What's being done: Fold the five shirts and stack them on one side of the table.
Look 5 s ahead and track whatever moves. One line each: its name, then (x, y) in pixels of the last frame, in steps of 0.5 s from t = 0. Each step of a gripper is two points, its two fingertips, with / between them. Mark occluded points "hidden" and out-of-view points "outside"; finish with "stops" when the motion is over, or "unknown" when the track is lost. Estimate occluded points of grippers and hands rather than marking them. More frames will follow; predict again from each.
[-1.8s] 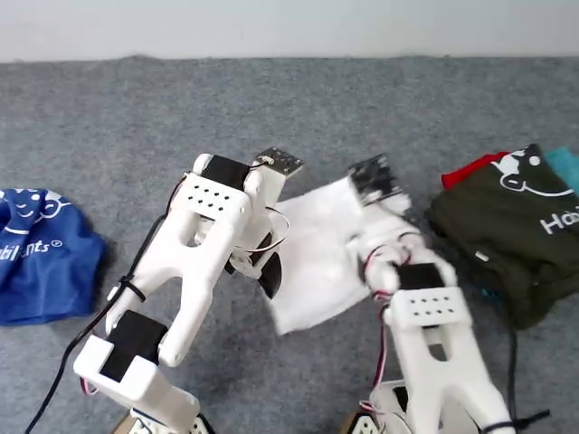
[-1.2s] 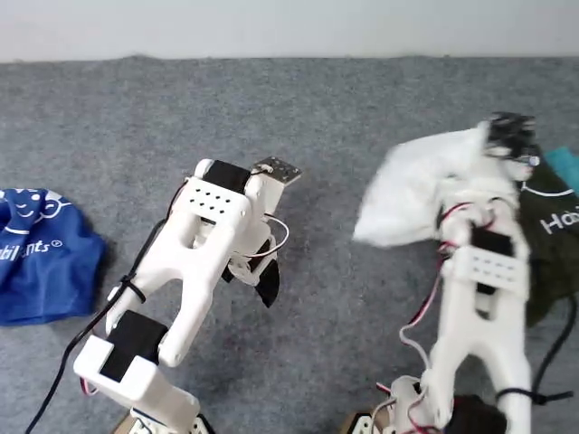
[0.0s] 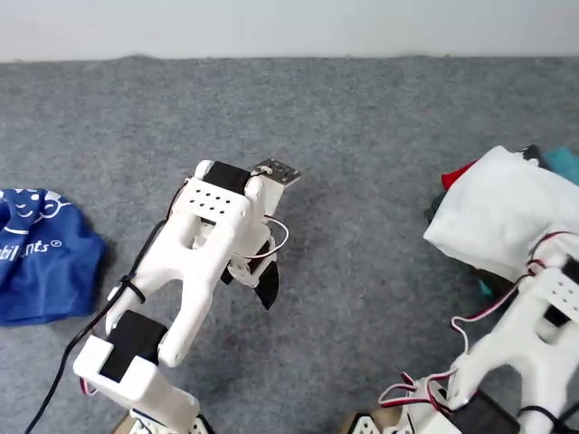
white folded shirt: (509, 223) (527, 235) stops
blue printed shirt: (36, 257) (36, 257) (36, 257) (37, 256) (38, 256) (39, 256) (65, 259) (125, 267) (184, 275) (220, 280) (235, 282)
left gripper: (268, 309)/(264, 305) (268, 309)/(264, 305) (264, 290)/(260, 285) (201, 293)/(188, 280) (123, 301)/(99, 279) (81, 301)/(60, 282) (110, 293)/(104, 287) (163, 292)/(157, 287) (216, 292)/(210, 287) (243, 284)/(227, 276) (242, 280)/(212, 268)
right gripper: (552, 235)/(557, 238) (561, 253)/(575, 262) (562, 272)/(577, 288) (523, 274)/(543, 286) (473, 271)/(498, 277) (443, 271)/(470, 273) (442, 274)/(469, 276) stops

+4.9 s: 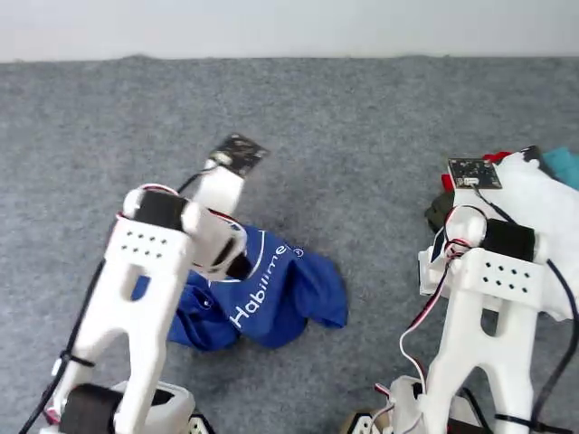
left gripper: (251, 274)/(220, 262) (209, 303)/(182, 289) (182, 316)/(159, 303) (178, 306)/(158, 296) (174, 296)/(158, 289) (180, 301)/(160, 292) (188, 309)/(163, 299) (189, 311)/(165, 302) (181, 306)/(168, 301) (168, 290)/(163, 289) (138, 266)/(128, 265)

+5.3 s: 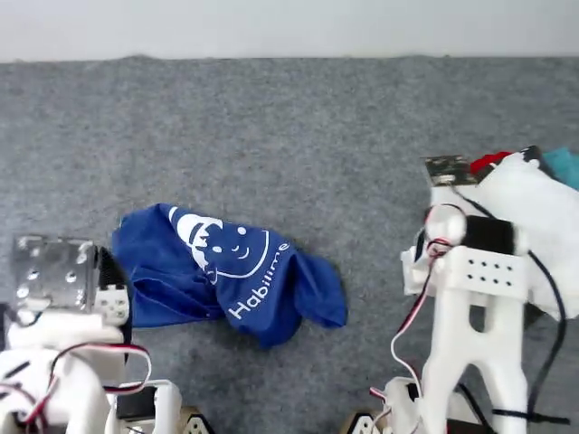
left gripper: (109, 251)/(90, 252) (133, 282)/(97, 284) (149, 303)/(113, 306) (150, 302)/(116, 306) (150, 301)/(118, 305) (155, 287)/(135, 290) (156, 261)/(150, 261) (151, 248)/(138, 248) (150, 276)/(119, 276) (181, 281)/(143, 281) (176, 274)/(140, 274)
right gripper: (423, 277)/(451, 276) (362, 295)/(387, 286) (344, 301)/(368, 289) stops

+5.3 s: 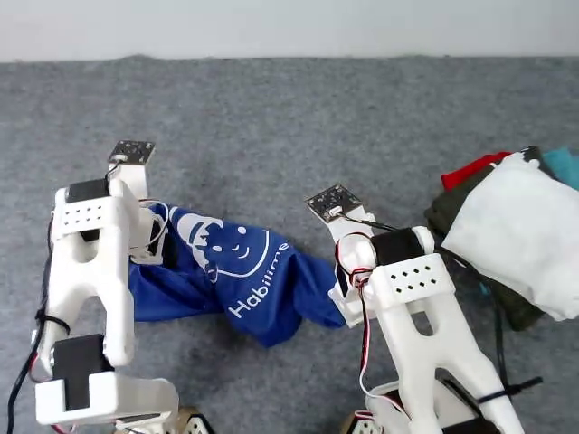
blue printed shirt: (224, 273) (224, 273) (226, 272) (223, 265) (168, 270) (168, 280) (188, 257) (224, 288) stops
left gripper: (174, 269)/(138, 269) (162, 277)/(128, 280) (167, 278)/(156, 278) (158, 252)/(152, 252) (107, 227)/(100, 227) (110, 224)/(103, 223) (173, 195)/(166, 193) (172, 221)/(166, 218) (168, 238)/(162, 235) (179, 241)/(173, 238) (179, 241)/(173, 238)
right gripper: (344, 302)/(368, 290) (343, 306)/(367, 295) (343, 307)/(367, 296) (343, 307)/(367, 296) (343, 307)/(367, 296) (343, 307)/(367, 296) (343, 307)/(367, 296) (343, 307)/(367, 296) (339, 302)/(364, 290) (283, 329)/(303, 309) (290, 335)/(299, 326)

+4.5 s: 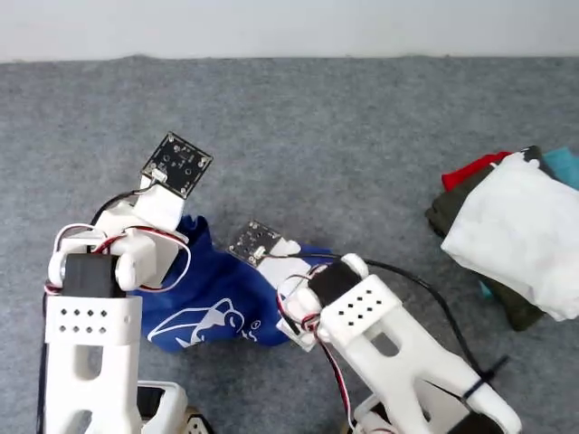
blue printed shirt: (226, 291) (226, 291) (237, 270) (252, 251) (259, 255) (259, 256) (246, 222) (303, 222) (276, 246) (265, 229) (254, 211)
left gripper: (179, 241)/(173, 238) (179, 241)/(173, 238) (179, 241)/(173, 238) (179, 241)/(173, 238) (185, 262)/(156, 244) (179, 258)/(172, 254) (140, 152)/(133, 151) (26, 149)/(17, 151) (2, 187)/(0, 190) (42, 116)/(37, 118) (82, 45)/(74, 46)
right gripper: (283, 329)/(303, 309) (290, 335)/(299, 326) (320, 260)/(327, 255) (346, 194)/(353, 191) (347, 188)/(355, 184) (347, 188)/(355, 184) (373, 169)/(382, 165) (523, 166)/(538, 165) (541, 175)/(555, 173) (490, 164)/(502, 163) (439, 154)/(449, 154)

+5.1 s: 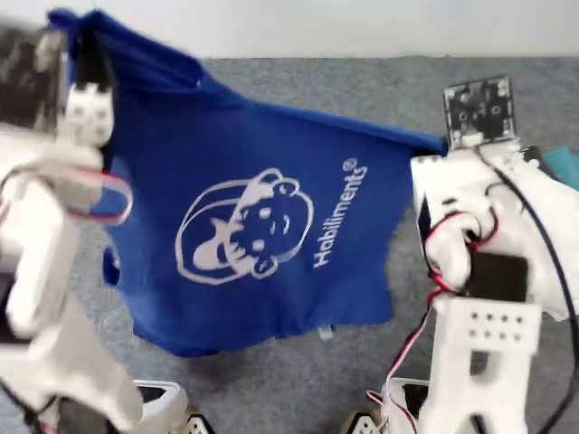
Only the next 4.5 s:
blue printed shirt: (252, 208) (270, 156) (264, 183) (265, 206) (266, 220) (265, 227) (261, 231) (257, 235) (267, 240) (270, 246)
left gripper: (90, 31)/(81, 32) (119, 7)/(111, 7) (156, 71)/(149, 70) (157, 138)/(151, 137) (156, 199)/(150, 199) (156, 238)/(150, 237) (140, 256)/(134, 256) (124, 274)/(118, 275) (175, 309)/(157, 304) (184, 316)/(161, 306)
right gripper: (429, 152)/(438, 152) (423, 61)/(431, 61) (394, 101)/(401, 100) (388, 145)/(394, 144) (391, 194)/(398, 194) (389, 255)/(396, 254) (385, 271)/(392, 270) (381, 288)/(388, 286) (382, 253)/(398, 253) (364, 280)/(384, 278)

